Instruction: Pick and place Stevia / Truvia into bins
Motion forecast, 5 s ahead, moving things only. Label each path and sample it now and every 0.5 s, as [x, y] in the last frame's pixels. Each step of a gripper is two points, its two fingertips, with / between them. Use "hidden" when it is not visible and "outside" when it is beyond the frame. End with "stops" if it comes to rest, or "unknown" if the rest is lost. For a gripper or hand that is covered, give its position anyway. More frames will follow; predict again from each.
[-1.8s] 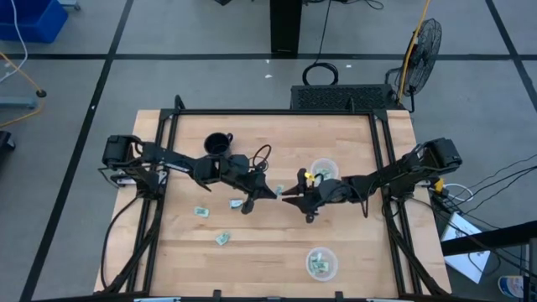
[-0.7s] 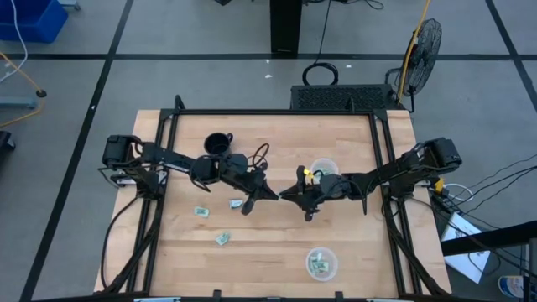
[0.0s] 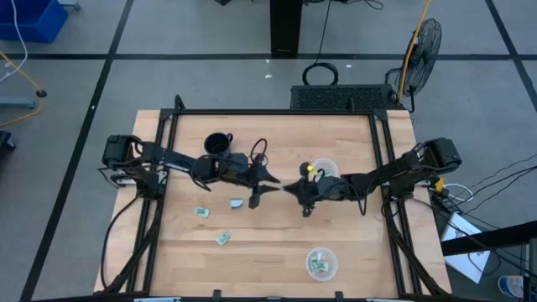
white-green sweetener packet: [236, 203] [236, 203] [236, 203] [236, 203] [236, 203] hidden hidden hidden hidden [263, 211] [266, 208]
robot's left gripper: [280, 182]/[280, 189] [275, 176]/[276, 184] [275, 172]/[275, 180] [271, 174]/[272, 181] [249, 202]/[249, 209] [235, 202]/[235, 210] [229, 197]/[230, 205] [225, 200]/[226, 208] [235, 203]/[235, 203] [261, 216]/[261, 216] [268, 214]/[268, 214]
robot's right gripper: [283, 187]/[283, 187] [312, 171]/[312, 171] [325, 172]/[325, 172] [323, 178]/[324, 176] [311, 169]/[312, 165] [305, 168]/[306, 163] [301, 165]/[302, 160] [297, 167]/[298, 163] [290, 175]/[291, 170] [278, 205]/[276, 199] [273, 208]/[271, 201]

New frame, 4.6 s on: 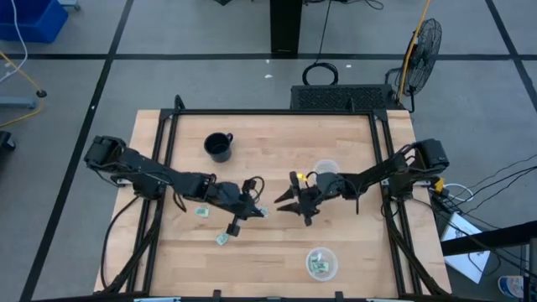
white-green sweetener packet: [263, 211] [266, 208] [270, 204] [274, 200] [289, 213] [304, 237] [313, 261] [315, 265] stops
robot's left gripper: [263, 216]/[263, 216] [269, 215]/[269, 215] [271, 206]/[271, 206] [272, 199]/[272, 199] [270, 177]/[271, 184] [265, 176]/[266, 184] [264, 177]/[265, 184] [265, 171]/[266, 179] [264, 167]/[265, 174] [231, 185]/[232, 191] [210, 208]/[213, 214]
robot's right gripper: [277, 208]/[275, 202] [272, 207]/[270, 201] [274, 212]/[271, 205] [272, 203]/[272, 203] [275, 202]/[275, 202] [307, 246]/[307, 246] [314, 264]/[314, 264] [317, 260]/[317, 259] [317, 260]/[317, 255] [306, 217]/[306, 212] [296, 186]/[296, 182]

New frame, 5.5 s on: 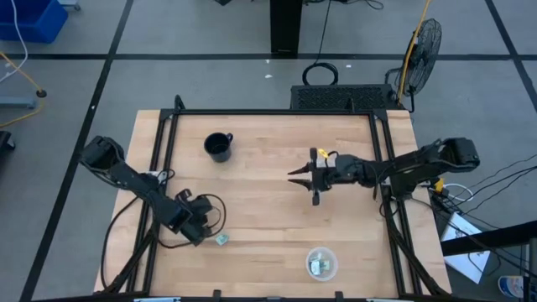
green sweetener packet: hidden hidden hidden hidden [267, 192] [268, 187] [270, 185] [279, 165] hidden hidden [321, 174]
robot's left gripper: [202, 208]/[206, 214] [206, 210]/[207, 213] [246, 204]/[246, 204] [266, 195]/[266, 195] [266, 196]/[266, 197] [268, 188]/[268, 189] [269, 183]/[268, 185] [268, 177]/[268, 184] [263, 174]/[263, 180] [263, 176]/[263, 182] [248, 213]/[247, 219]
robot's right gripper: [288, 179]/[288, 174] [288, 175]/[288, 171] [283, 190]/[282, 186] [273, 196]/[272, 192] [269, 190]/[268, 183] [268, 193]/[266, 186] [267, 190]/[267, 189] [276, 164]/[276, 164] [323, 164]/[323, 164] [324, 172]/[325, 171] [317, 165]/[319, 160]

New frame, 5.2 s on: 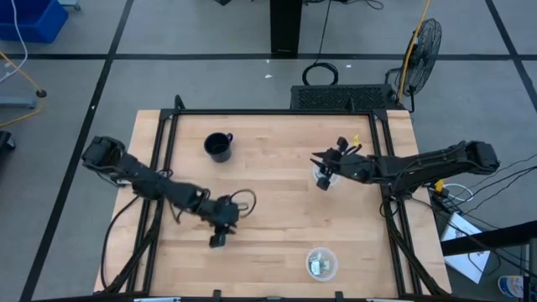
green sweetener packet: [222, 238] hidden [236, 224] [253, 200] [267, 180] [267, 178] [268, 176] [268, 175] [266, 175] [257, 176] [257, 174]
robot's left gripper: [237, 227]/[236, 233] [226, 229]/[226, 236] [236, 221]/[236, 222] [265, 185]/[265, 186] [269, 176]/[269, 176] [268, 173]/[268, 173] [268, 172]/[268, 172] [269, 173]/[269, 175] [268, 172]/[268, 174] [255, 152]/[256, 155] [235, 146]/[238, 155]
robot's right gripper: [311, 159]/[313, 154] [309, 157]/[312, 153] [301, 164]/[302, 159] [283, 180]/[284, 175] [272, 178]/[272, 173] [268, 178]/[269, 173] [268, 180]/[268, 175] [268, 173]/[269, 169] [271, 174]/[271, 174] [259, 184]/[259, 179] [258, 176]/[259, 170]

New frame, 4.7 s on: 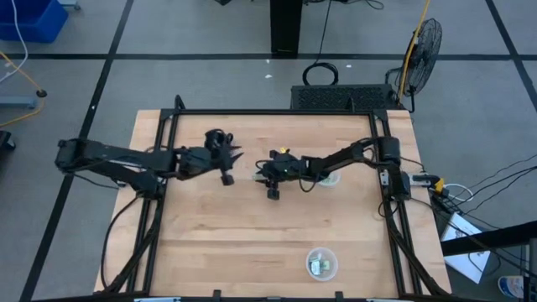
green sweetener packet: [257, 176] [257, 173] hidden hidden [324, 261] stops
robot's left gripper: [242, 147]/[244, 153] [236, 149]/[239, 157] [237, 150]/[240, 158] [236, 151]/[240, 158] [236, 151]/[240, 158] [237, 150]/[241, 157] [238, 149]/[242, 157] [211, 146]/[215, 153] [201, 154]/[204, 161] [201, 155]/[203, 161] [209, 164]/[209, 171]
robot's right gripper: [256, 180]/[257, 174] [259, 177]/[259, 172] [264, 182]/[264, 182] [323, 236]/[323, 236] [327, 261]/[327, 261] [328, 265]/[327, 263] [327, 259]/[323, 253] [335, 217]/[333, 212] [337, 195]/[337, 191] [342, 184]/[342, 180] [343, 196]/[342, 193]

